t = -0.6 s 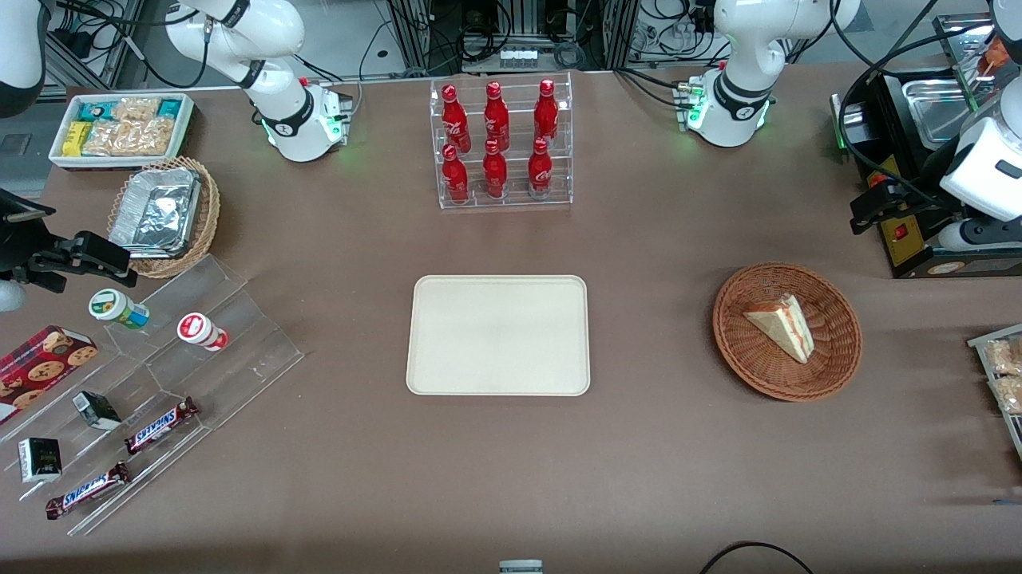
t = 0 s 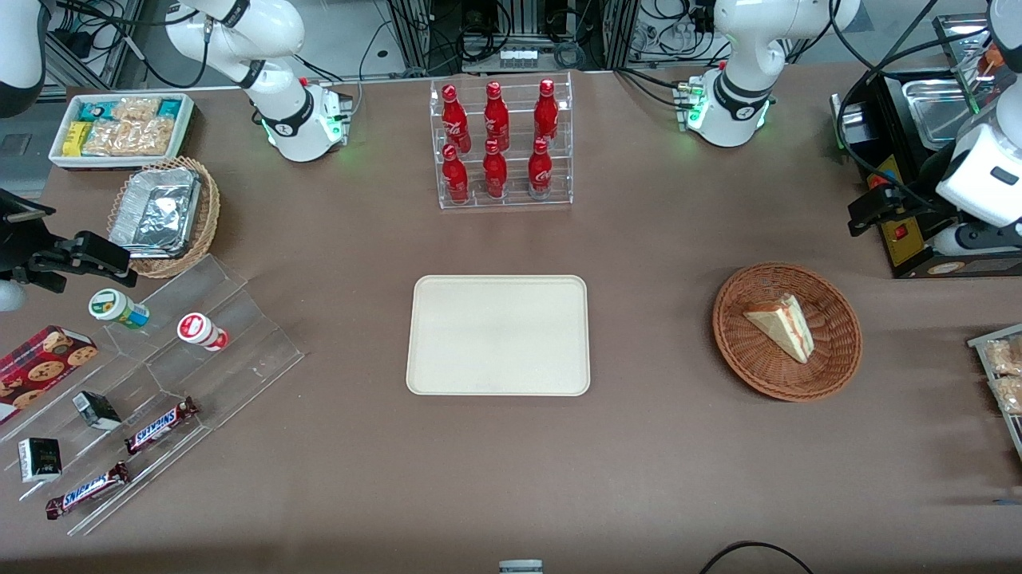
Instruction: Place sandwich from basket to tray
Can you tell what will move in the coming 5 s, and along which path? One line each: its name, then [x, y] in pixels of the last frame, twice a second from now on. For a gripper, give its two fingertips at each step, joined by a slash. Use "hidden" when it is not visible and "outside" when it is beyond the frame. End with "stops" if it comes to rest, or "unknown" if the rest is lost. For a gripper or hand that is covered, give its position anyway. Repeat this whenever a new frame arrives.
triangular sandwich: [784, 327] [784, 327] [784, 327] [784, 327] [784, 327] [784, 327] [786, 327] [730, 341] [650, 341] [595, 343] [560, 340]
gripper: [854, 231]/[919, 224] [833, 279]/[888, 267] [794, 308]/[836, 288] [785, 317]/[822, 294] [769, 328]/[802, 304] [767, 328]/[797, 305] [776, 315]/[790, 305] [721, 325]/[736, 319] [643, 316]/[651, 314] [586, 318]/[599, 317] [549, 318]/[561, 318]

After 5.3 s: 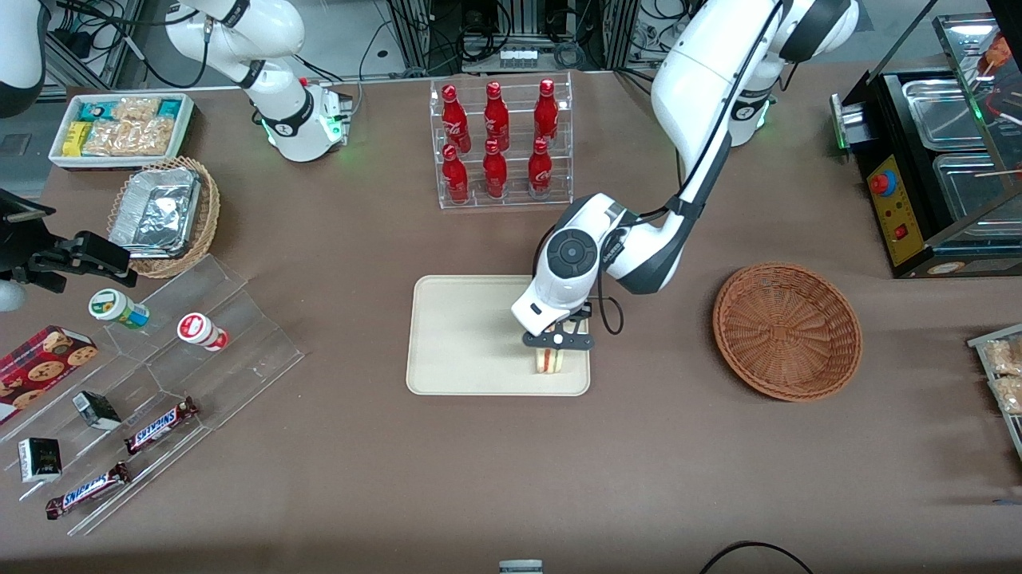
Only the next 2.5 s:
gripper: [546, 321]/[558, 322] [541, 322]/[563, 323] [534, 329]/[578, 329] [623, 338]/[674, 329] [732, 307]/[790, 302] [820, 263]/[883, 255]

